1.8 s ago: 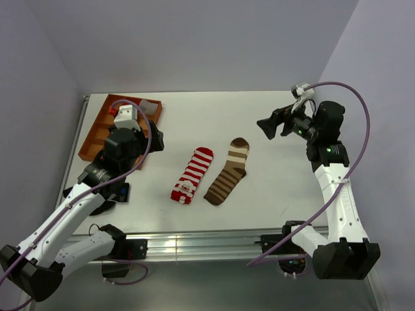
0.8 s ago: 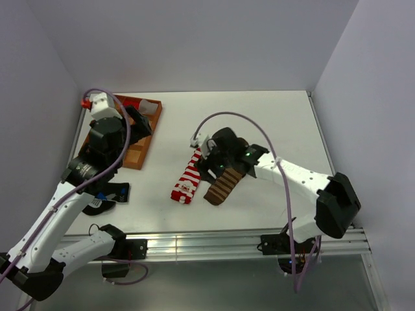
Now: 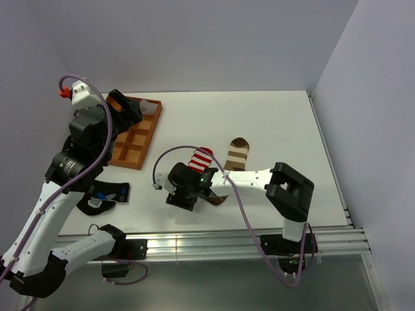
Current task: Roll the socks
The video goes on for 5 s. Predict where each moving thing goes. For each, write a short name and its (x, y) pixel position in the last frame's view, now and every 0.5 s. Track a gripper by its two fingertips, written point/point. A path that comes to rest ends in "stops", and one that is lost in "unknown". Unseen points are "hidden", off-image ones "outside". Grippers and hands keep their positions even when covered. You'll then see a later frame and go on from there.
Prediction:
red and white striped sock: (192, 176) (192, 176) (193, 175) (196, 174) (202, 172) (205, 170) (207, 169) (208, 168) (208, 168) (201, 167) (193, 165)
robot's left gripper: (114, 112)/(135, 101) (121, 119)/(142, 110) (129, 129)/(149, 119) (141, 141)/(150, 135) (159, 164)/(167, 162) (178, 172)/(188, 174) (187, 181)/(198, 185) (191, 182)/(201, 185) (201, 182)/(202, 183) (196, 180)/(196, 180) (186, 183)/(186, 183)
robot's right gripper: (183, 207)/(186, 194) (180, 205)/(183, 195) (183, 203)/(184, 198) (195, 198)/(196, 197) (200, 199)/(200, 198) (201, 193)/(202, 193) (205, 191)/(205, 191) (206, 191)/(206, 191) (206, 191)/(207, 191) (207, 185)/(210, 183) (217, 188)/(221, 185)

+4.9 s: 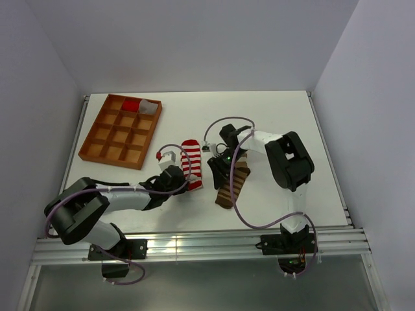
red and white striped sock: (192, 165) (199, 164) (207, 166) (211, 169) (212, 171) (213, 172) stops
robot's left gripper: (187, 183)/(187, 183) (190, 183)/(190, 183) (203, 185)/(203, 185) (204, 187)/(204, 187) (206, 190)/(206, 190) (206, 191)/(206, 191) (204, 192)/(207, 191) (198, 190)/(208, 185) (200, 165)/(210, 161) (207, 156)/(216, 155) (213, 155)/(214, 155)
robot's right gripper: (216, 188)/(219, 185) (222, 179)/(225, 176) (214, 179)/(215, 172) (212, 195)/(212, 186) (210, 194)/(209, 185) (214, 198)/(213, 189) (214, 194)/(214, 193) (219, 195)/(219, 194) stops

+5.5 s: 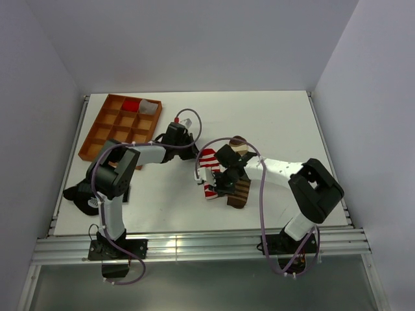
red and white striped sock: (210, 174) (204, 173) (199, 173) (201, 174) (203, 174) stops
robot's left gripper: (200, 155)/(200, 155) (187, 155)/(187, 155) (182, 159)/(183, 159) (172, 170)/(177, 168) (184, 181)/(191, 182) (198, 184)/(205, 186) (202, 188)/(207, 191) (204, 190)/(206, 191) stops
robot's right gripper: (219, 194)/(219, 194) (210, 191)/(210, 190) (209, 192)/(210, 191) (211, 194)/(211, 193) (211, 195)/(211, 194) (211, 195)/(211, 194) (211, 194)/(211, 194) (212, 193)/(212, 193) (212, 192)/(214, 189) (219, 179)/(222, 175) (226, 179)/(228, 172)

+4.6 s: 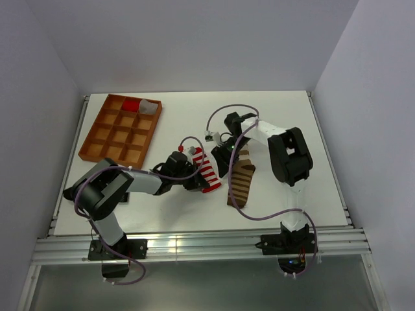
robot's left gripper: (208, 186)/(208, 186) (206, 188)/(206, 188) (209, 190)/(209, 190) (209, 192)/(209, 192) (208, 193)/(208, 193) (206, 194)/(207, 193) (197, 192)/(202, 188) (184, 186)/(191, 183) (185, 180)/(192, 180) (194, 177)/(202, 179) (200, 182)/(206, 184)
robot's right gripper: (220, 177)/(223, 173) (228, 181)/(229, 173) (222, 199)/(220, 188) (215, 196)/(213, 186) (215, 198)/(213, 190) (213, 195)/(213, 193) (211, 195)/(211, 194) (212, 192)/(212, 191) (210, 190)/(210, 189) stops

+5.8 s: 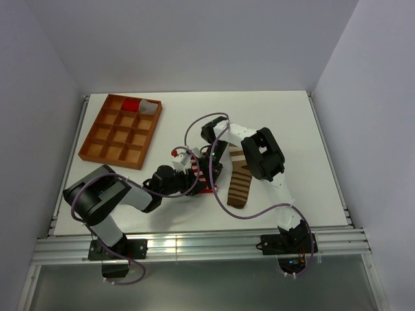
red and white striped sock: (204, 174) (204, 175) (204, 177) (205, 179) (206, 183) (207, 184) (206, 184) (203, 183) (197, 182) (201, 181) (203, 181)
robot's left gripper: (202, 184)/(206, 186) (205, 185)/(205, 185) (205, 187)/(205, 187) (205, 192)/(205, 192) (207, 196)/(207, 196) (208, 198)/(208, 198) (207, 198)/(207, 198) (201, 196)/(203, 194) (189, 191)/(193, 190) (178, 194)/(183, 193) (187, 181)/(195, 182)
robot's right gripper: (210, 188)/(210, 188) (210, 188)/(211, 187) (211, 180)/(213, 177) (222, 184)/(223, 176) (217, 207)/(215, 198) (213, 202)/(212, 194) (213, 201)/(213, 197) (210, 198)/(209, 195) (204, 195)/(204, 193) (207, 193)/(207, 192) (209, 194)/(209, 193)

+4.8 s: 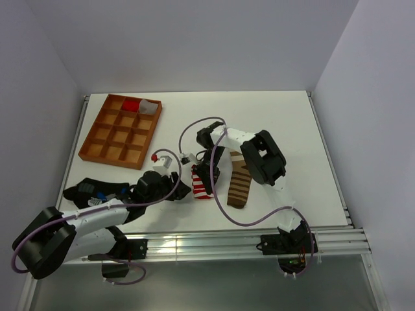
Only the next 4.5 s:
robot's left gripper: (182, 188)/(190, 188) (195, 184)/(202, 186) (198, 188)/(204, 190) (203, 190)/(204, 190) (204, 189)/(204, 189) (203, 190)/(203, 190) (204, 193)/(204, 193) stops
robot's right gripper: (208, 194)/(209, 193) (209, 194)/(209, 193) (209, 194)/(210, 193) (210, 193)/(211, 193) (215, 186)/(218, 182) (225, 178)/(228, 172) (220, 191)/(220, 182) (213, 201)/(211, 191) (212, 201)/(210, 191) (212, 196)/(211, 194)

